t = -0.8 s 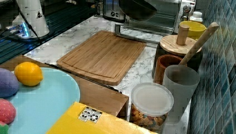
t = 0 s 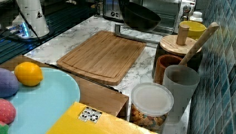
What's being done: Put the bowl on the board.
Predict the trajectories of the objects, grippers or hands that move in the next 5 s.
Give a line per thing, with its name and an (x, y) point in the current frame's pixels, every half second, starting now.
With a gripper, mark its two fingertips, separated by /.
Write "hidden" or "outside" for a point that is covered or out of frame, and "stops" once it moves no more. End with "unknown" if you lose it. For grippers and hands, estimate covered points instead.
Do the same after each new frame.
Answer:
black bowl: (141, 17) (121, 31) (102, 45) (94, 51) (95, 53) (96, 54) stops
robot gripper: (122, 12)/(124, 11) (104, 26)/(106, 25) (85, 40)/(88, 39) (77, 45)/(81, 45) (75, 45)/(83, 46) (74, 45)/(84, 46) (73, 44)/(85, 46) (74, 42)/(85, 45) stops

